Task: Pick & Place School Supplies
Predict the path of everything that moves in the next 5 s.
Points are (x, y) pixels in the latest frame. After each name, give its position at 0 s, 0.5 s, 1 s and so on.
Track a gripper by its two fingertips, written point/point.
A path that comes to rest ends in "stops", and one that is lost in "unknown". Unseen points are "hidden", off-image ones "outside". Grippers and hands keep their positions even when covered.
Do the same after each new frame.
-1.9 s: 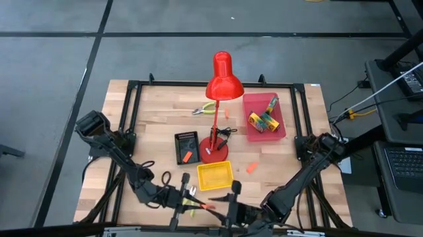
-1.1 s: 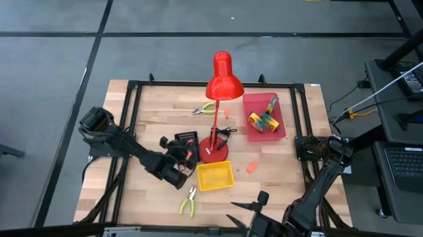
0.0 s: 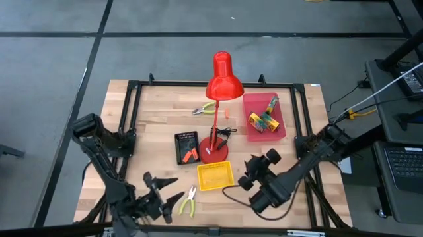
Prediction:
orange eraser: hidden hidden (252, 167) hidden hidden hidden (229, 220) (221, 224) (213, 226) (208, 223) (205, 219)
robot's left gripper: (179, 179)/(185, 191) (184, 190)/(188, 204) (188, 190)/(191, 204) (188, 190)/(191, 204) (187, 191)/(190, 205) (186, 188)/(189, 202) (199, 206)/(196, 222) (210, 210)/(207, 225) (211, 211)/(209, 224) (211, 214)/(208, 226) (211, 213)/(210, 217)
robot's right gripper: (245, 160)/(251, 154) (258, 169)/(261, 162) (257, 172)/(255, 166) (252, 174)/(248, 167) (253, 170)/(249, 164) (248, 169)/(248, 168) (229, 222)/(229, 221) (218, 222)/(217, 220) (210, 228)/(210, 226) (204, 224)/(204, 222) (203, 223)/(202, 221)

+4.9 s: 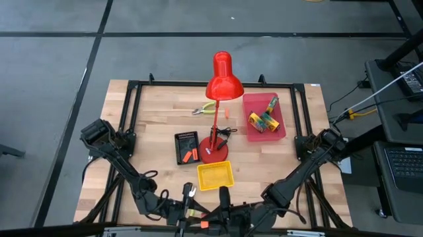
orange eraser: (204, 221) (206, 213) (200, 169) hidden hidden hidden (188, 147) stops
robot's left gripper: (211, 212)/(210, 219) (211, 207)/(211, 209) (200, 163)/(201, 165) (207, 143)/(207, 144) (185, 149)/(186, 150) (184, 142)/(189, 151) (183, 154)/(190, 164) (186, 147)/(193, 155) (185, 153)/(190, 160) (181, 163)/(185, 170) (181, 163)/(185, 169)
robot's right gripper: (203, 223)/(202, 222) (204, 229)/(203, 222) (216, 235)/(215, 224) outside outside/(254, 236) outside/(255, 231) (246, 210)/(249, 201) (247, 141)/(253, 138) (237, 119)/(244, 117) (248, 122)/(250, 118) (254, 109)/(253, 108)

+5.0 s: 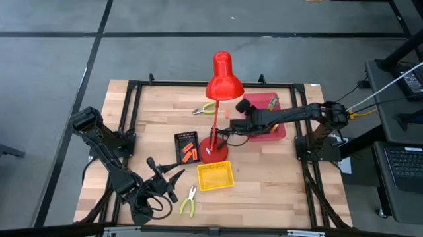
blue-green crayon box: (272, 105) (272, 105) (272, 105) hidden (271, 104) (266, 102) (263, 101) hidden hidden (260, 107) (260, 107)
robot's right gripper: (254, 109)/(253, 108) (235, 112)/(233, 111) (237, 110)/(236, 109) (238, 108)/(237, 107) (231, 113)/(229, 112) (226, 113)/(225, 112) (231, 115)/(229, 114) (240, 111)/(239, 110) (235, 108)/(234, 107) (229, 112)/(228, 111) (226, 109)/(226, 107)

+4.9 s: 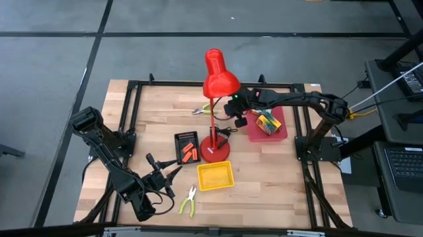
robot's right gripper: (226, 110)/(225, 108) (225, 113)/(225, 111) (229, 104)/(229, 102) (224, 91)/(224, 89) (225, 91)/(226, 91) (223, 106)/(224, 106) (226, 112)/(229, 111) (223, 115)/(227, 114) (222, 117)/(227, 115) (224, 113)/(228, 111) (222, 107)/(226, 105)

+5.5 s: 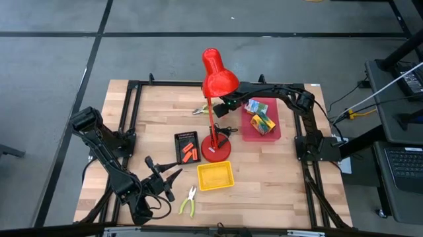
orange eraser: hidden (227, 113) (227, 113) hidden hidden hidden hidden hidden (255, 129) (235, 173) (224, 188)
robot's left gripper: (179, 163)/(182, 169) (179, 164)/(182, 169) (178, 165)/(182, 171) (178, 165)/(182, 171) (178, 165)/(182, 171) (178, 167)/(182, 173) (177, 170)/(180, 176) (175, 173)/(178, 179) (180, 172)/(182, 179) (192, 173)/(195, 183) (206, 183)/(206, 194)
robot's right gripper: (223, 112)/(229, 109) (219, 112)/(225, 109) (222, 115)/(228, 112) (225, 114)/(228, 113) (233, 110)/(234, 109) (237, 102)/(238, 101) (240, 94)/(241, 94) (257, 102)/(258, 102) (254, 133)/(255, 132) (235, 177)/(235, 175) (220, 193)/(220, 191)

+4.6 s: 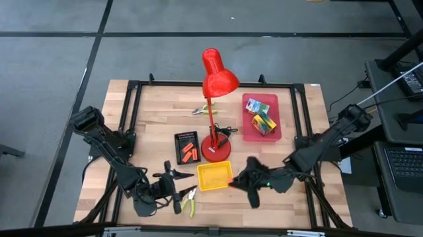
orange eraser: (231, 182) (223, 190) (218, 190) (215, 186) (215, 186) (214, 185) (208, 176) (201, 161) (194, 147) stops
robot's left gripper: (194, 174)/(197, 185) (207, 181)/(207, 192) (214, 183)/(213, 193) (216, 183)/(214, 193) (217, 186)/(216, 188) (216, 187)/(216, 188) (199, 160)/(200, 161) (191, 146)/(192, 147) (186, 140)/(192, 145) (185, 151)/(190, 159) (172, 128)/(179, 135)
robot's right gripper: (229, 183)/(229, 181) (219, 194)/(219, 192) (216, 194)/(216, 192) (214, 190)/(214, 188) (213, 188)/(213, 187) (212, 190)/(212, 182) (216, 191)/(217, 179) (220, 191)/(221, 181) (225, 190)/(227, 179) (235, 171)/(240, 161) (242, 149)/(248, 141)

